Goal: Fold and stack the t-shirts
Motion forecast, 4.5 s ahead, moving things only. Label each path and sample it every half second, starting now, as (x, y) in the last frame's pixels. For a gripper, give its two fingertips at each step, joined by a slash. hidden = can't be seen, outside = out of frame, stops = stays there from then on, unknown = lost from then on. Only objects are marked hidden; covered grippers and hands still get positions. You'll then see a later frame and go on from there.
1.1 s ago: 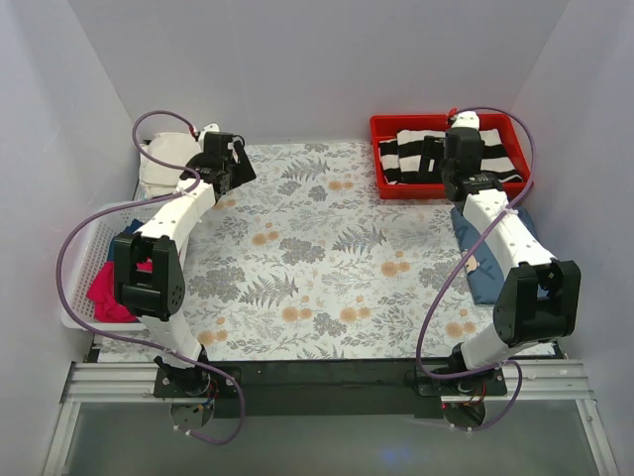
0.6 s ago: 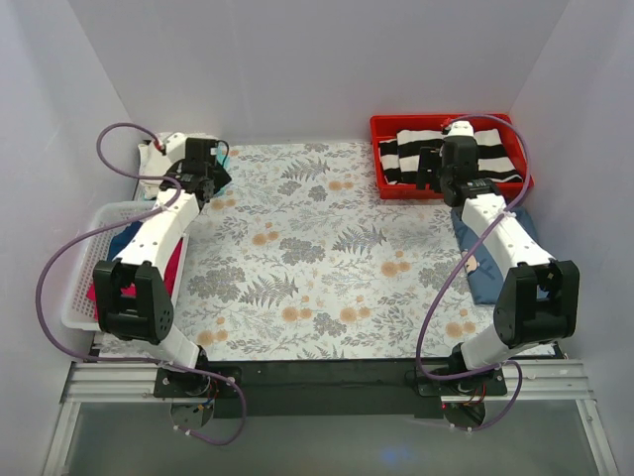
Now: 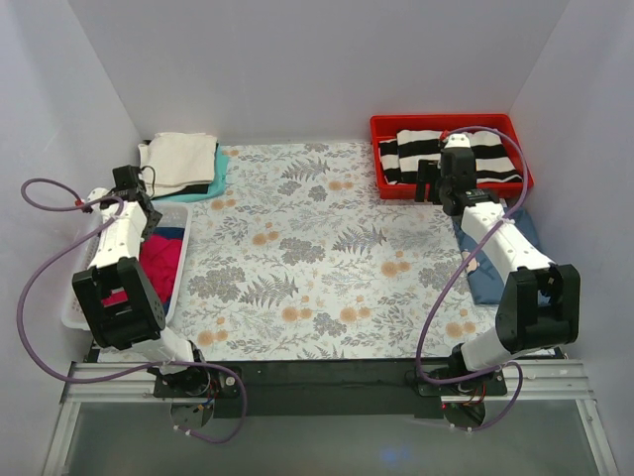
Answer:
red t-shirt: (135, 277) (135, 277) (135, 277) (135, 277) (144, 241) (153, 203) (218, 198) (271, 213) (275, 211) (268, 205)
white laundry basket: (127, 265) (127, 265) (127, 265) (127, 265) (127, 265) (127, 265) (138, 262) (160, 257) (176, 254) (183, 252)
navy blue t-shirt: (143, 268) (143, 268) (143, 268) (143, 268) (144, 271) (145, 274) (157, 272) (174, 269) (189, 266) (196, 264)
robot's left gripper: (137, 251)/(149, 230) (144, 279)/(155, 259) (144, 276)/(151, 263) (150, 275)/(151, 272) (121, 220)/(123, 217) (159, 137)/(161, 135) (291, 145)/(294, 144) (363, 213)/(365, 213) (349, 190)/(352, 190) (274, 47)/(277, 46)
robot's right gripper: (423, 190)/(452, 191) (423, 192)/(452, 193) (423, 194)/(452, 195) (423, 193)/(451, 195) (419, 193)/(446, 194) (417, 170)/(445, 171) (420, 180)/(449, 182) (434, 178)/(465, 181) (433, 184)/(464, 186) (430, 175)/(460, 178)

